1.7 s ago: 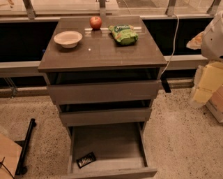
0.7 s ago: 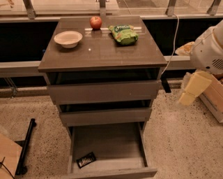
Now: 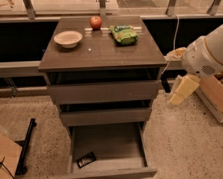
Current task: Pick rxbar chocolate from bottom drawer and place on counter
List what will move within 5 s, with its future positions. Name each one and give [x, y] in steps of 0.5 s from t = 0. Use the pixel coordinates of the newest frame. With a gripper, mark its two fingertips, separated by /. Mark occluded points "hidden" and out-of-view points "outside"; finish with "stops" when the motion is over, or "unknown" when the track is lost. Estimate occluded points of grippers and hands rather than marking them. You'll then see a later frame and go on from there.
robot gripper: [167, 55]/[169, 106] [163, 66]/[161, 115] [155, 79]/[150, 126] [145, 94]/[138, 137] [134, 104]/[126, 144] [122, 111]/[115, 149] [117, 116]/[110, 151] [115, 119]/[107, 152] [114, 120]/[105, 151] [110, 124]/[103, 153] [107, 129]/[101, 155]

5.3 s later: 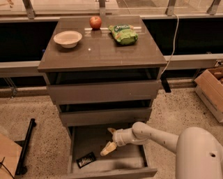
robot gripper: [108, 129]/[102, 155] [107, 130]/[100, 156] [106, 130]/[99, 156] [103, 130]/[97, 155] [102, 130]/[95, 155] [97, 133]/[93, 159] [90, 139]/[90, 165] [86, 145]/[85, 170] [84, 147]/[82, 167] [83, 149]/[80, 163] [82, 150]/[80, 161]

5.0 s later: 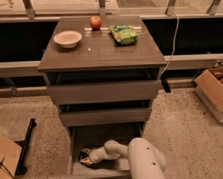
black rxbar chocolate bar: [87, 157] [87, 157] [87, 157] [87, 159] [86, 159] [86, 153] [85, 147] [81, 146] [82, 147] [83, 147] [85, 144]
robot gripper: [82, 150]/[80, 161] [81, 151]/[80, 161] [81, 152]/[80, 161] [80, 154]/[80, 164] [79, 153]/[79, 164] [79, 148]/[79, 159] [78, 141]/[78, 152] [73, 141]/[74, 153] [73, 142]/[75, 155] [73, 142]/[76, 155] [75, 138]/[79, 152]

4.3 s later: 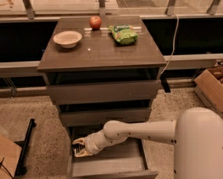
black rxbar chocolate bar: [82, 148] [84, 145] [87, 142] [88, 135] [85, 116] [83, 104] [85, 96] [91, 75] [99, 56] [107, 45] [114, 39]
robot gripper: [73, 143]/[75, 156] [75, 140]/[78, 153] [77, 136]/[81, 150] [78, 129]/[83, 144] [75, 110]/[81, 125] [72, 98]/[79, 113] [74, 90]/[80, 105] [81, 69]/[86, 84] [90, 50]/[94, 65] [99, 39]/[102, 53] [107, 33]/[109, 47]

